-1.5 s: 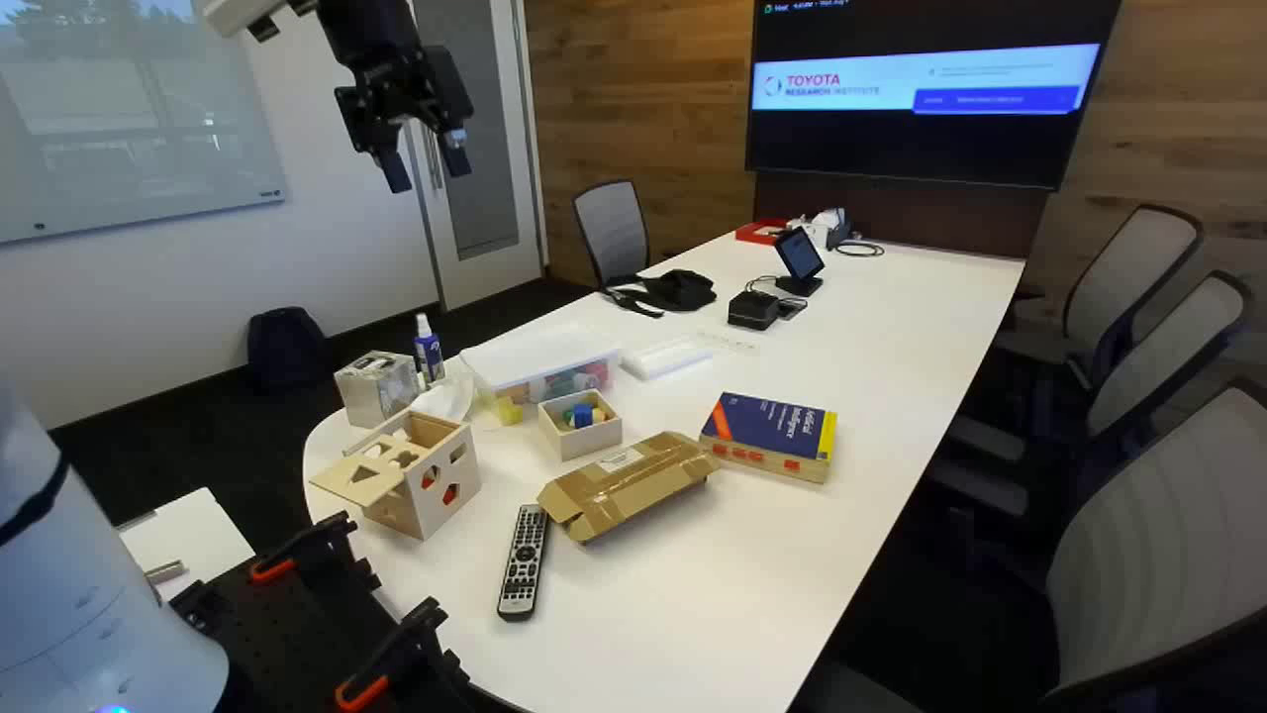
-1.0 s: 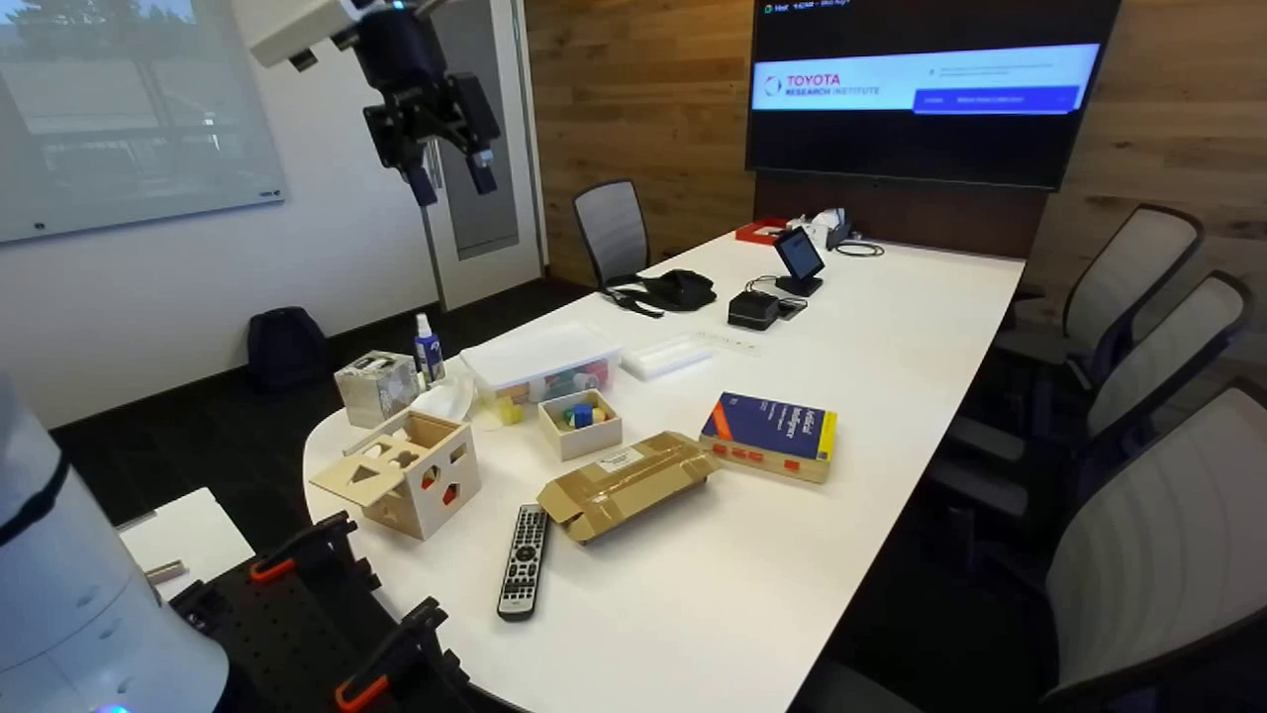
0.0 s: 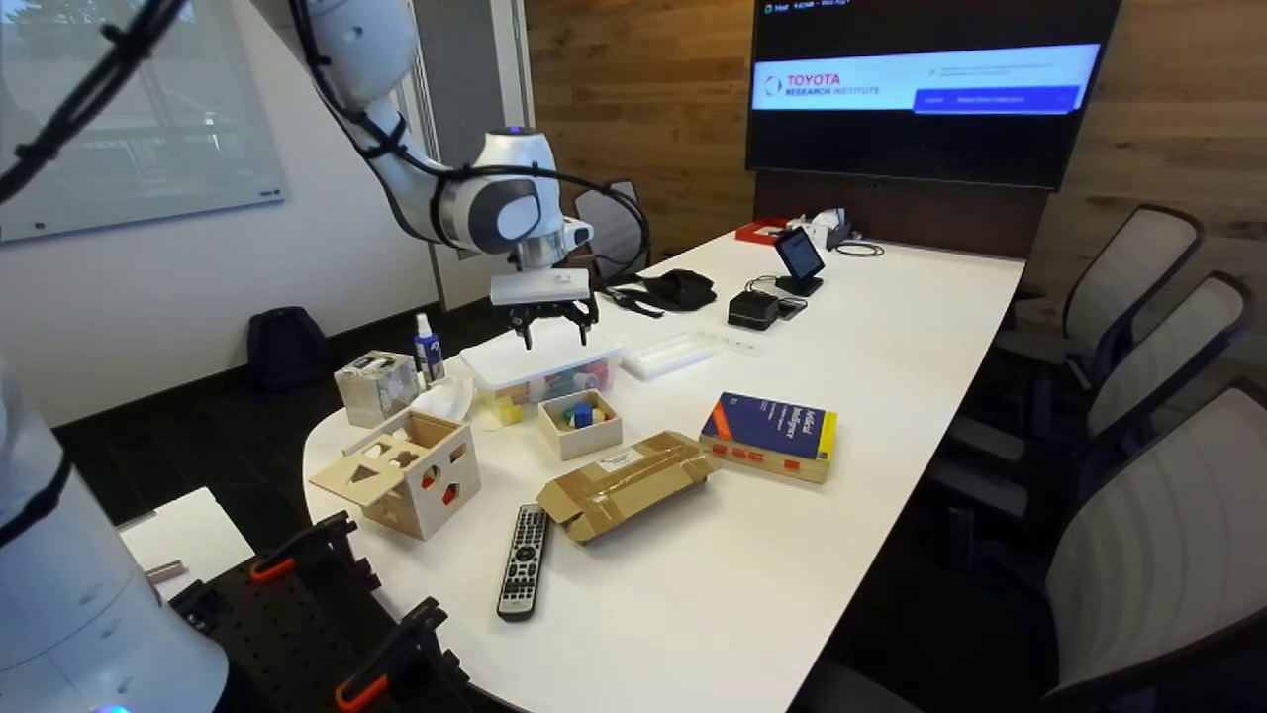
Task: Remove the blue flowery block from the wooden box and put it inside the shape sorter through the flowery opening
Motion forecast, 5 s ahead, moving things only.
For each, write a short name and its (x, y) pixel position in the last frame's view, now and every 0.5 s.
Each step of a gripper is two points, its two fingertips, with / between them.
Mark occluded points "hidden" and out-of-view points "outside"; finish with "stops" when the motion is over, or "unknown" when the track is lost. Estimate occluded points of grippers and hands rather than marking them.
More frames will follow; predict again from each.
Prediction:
blue flower-shaped block: (582, 416) (582, 416) (582, 416) (582, 416) (582, 416) (582, 416) (578, 407) (567, 392) (527, 385) (488, 395) (467, 400)
gripper: (583, 340)/(533, 345) (598, 368)/(553, 372) (597, 390)/(554, 392) (595, 407)/(552, 407) (598, 414)/(556, 414) (593, 418)/(568, 417) (592, 413)/(574, 413) (578, 394)/(559, 393) (540, 388)/(519, 387) (502, 394)/(480, 396) (482, 398)/(458, 402)

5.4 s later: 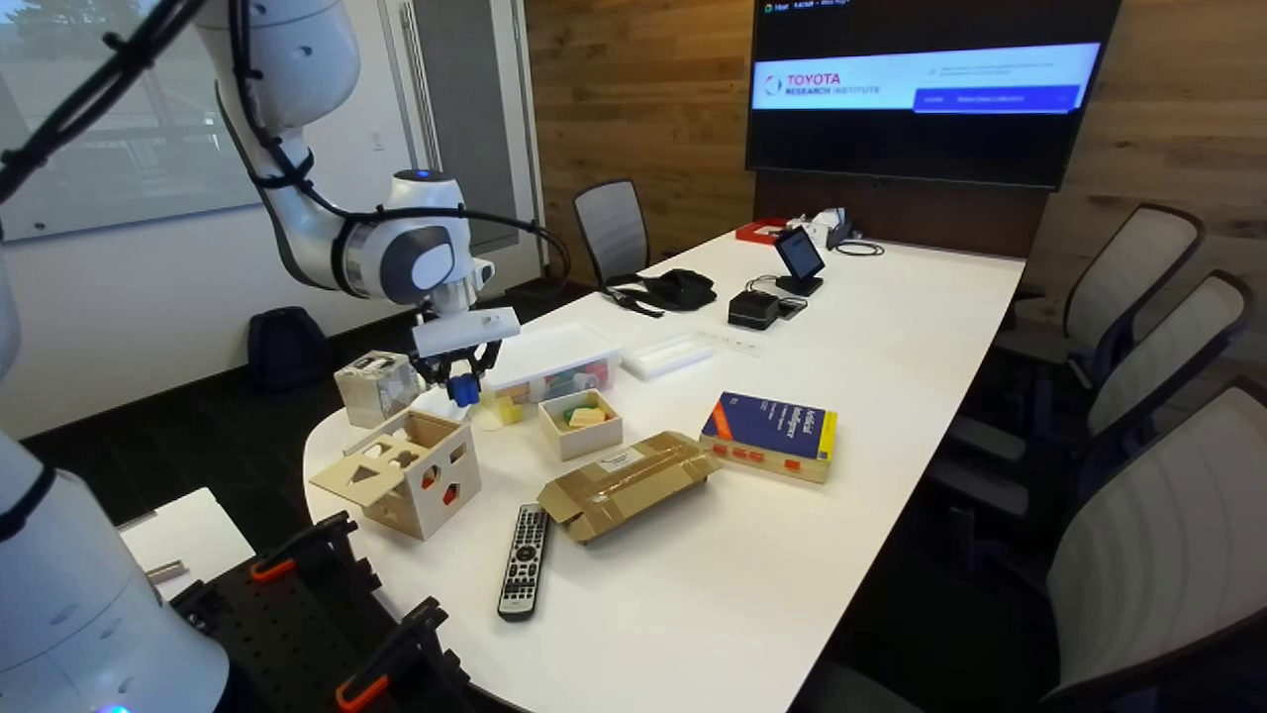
blue flower-shaped block: (465, 390) (466, 391) (485, 378) (474, 386) (430, 405) (406, 424) (398, 434) (393, 446) stops
gripper: (477, 388)/(454, 395) (480, 388)/(457, 393) (498, 377)/(475, 381) (491, 384)/(468, 388) (442, 400)/(418, 405) (419, 422)/(395, 429) (409, 432)/(385, 440) (404, 444)/(379, 452) stops

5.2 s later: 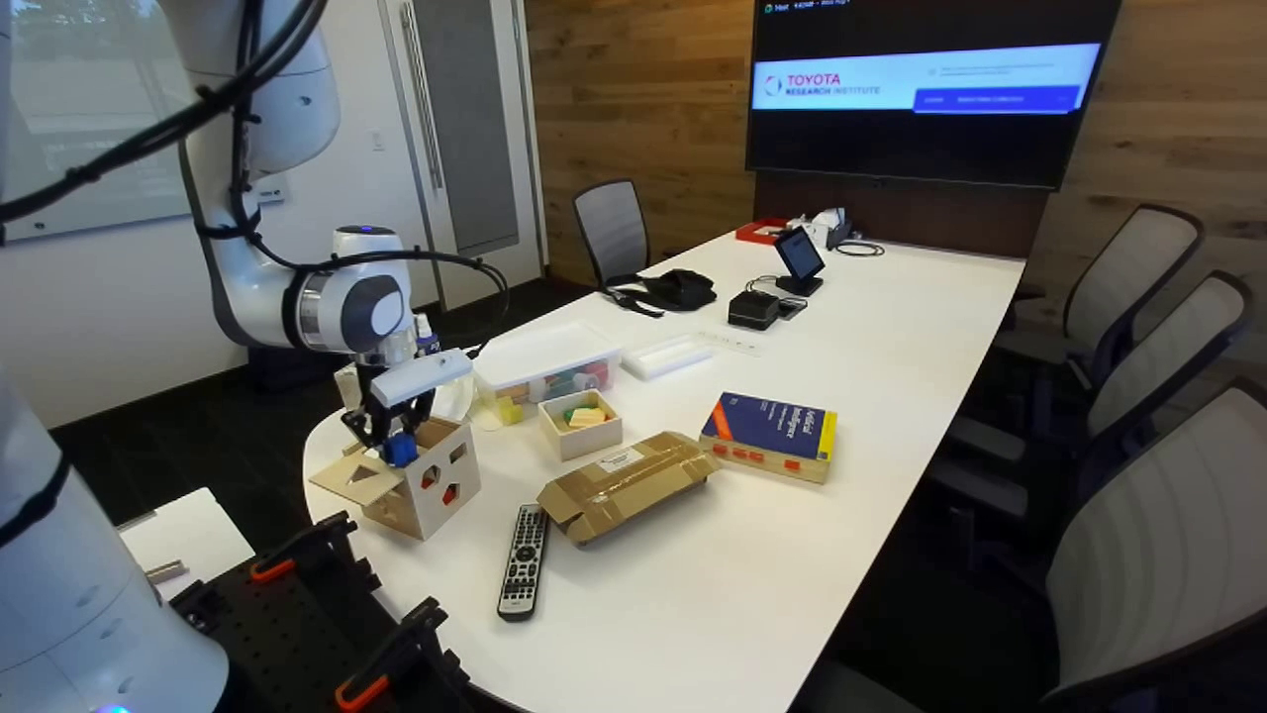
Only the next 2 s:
gripper: (410, 446)/(389, 457) (414, 448)/(393, 459) (419, 444)/(389, 461) (417, 430)/(370, 456) (404, 393)/(351, 412)

